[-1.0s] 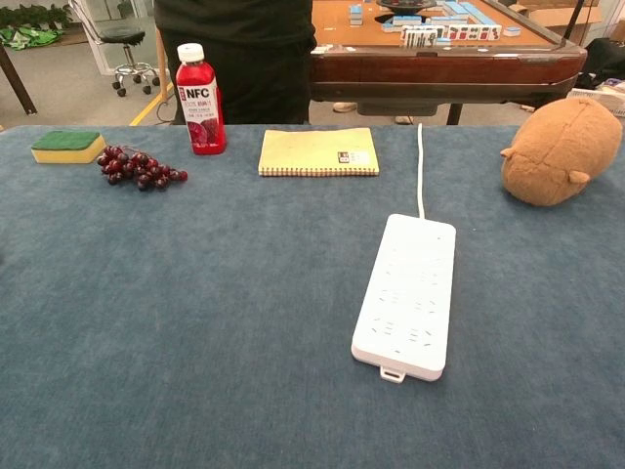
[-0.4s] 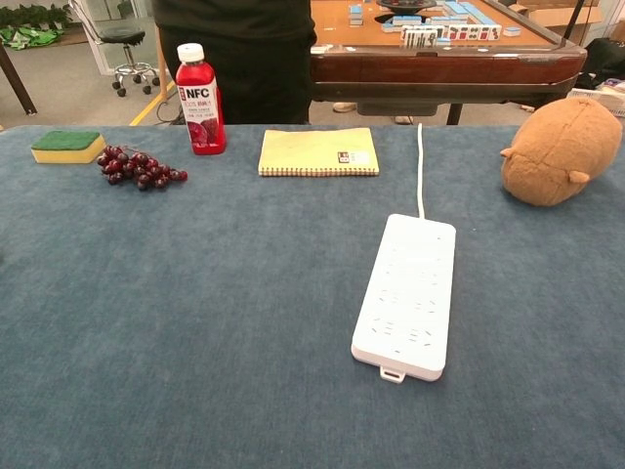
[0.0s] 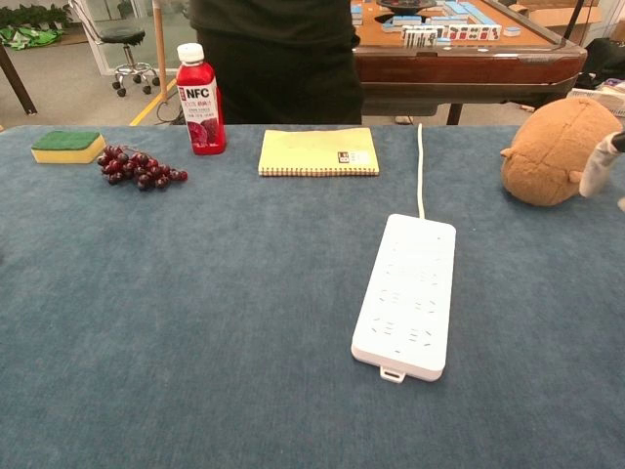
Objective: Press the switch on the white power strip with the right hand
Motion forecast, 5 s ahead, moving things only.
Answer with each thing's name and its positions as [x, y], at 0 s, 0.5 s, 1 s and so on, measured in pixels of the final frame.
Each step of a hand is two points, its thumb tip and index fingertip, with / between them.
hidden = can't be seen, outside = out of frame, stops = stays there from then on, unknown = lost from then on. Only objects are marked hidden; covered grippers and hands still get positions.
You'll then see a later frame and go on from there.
five-fingered robot hand: [621, 202]/[586, 192] [530, 164]/[494, 195] [478, 182]/[454, 212] [458, 196]/[438, 223] [447, 203]/[429, 230] [440, 205]/[423, 232] [438, 208]/[424, 236] [434, 207]/[423, 237] [437, 194]/[420, 222] [520, 183]/[496, 193] outside

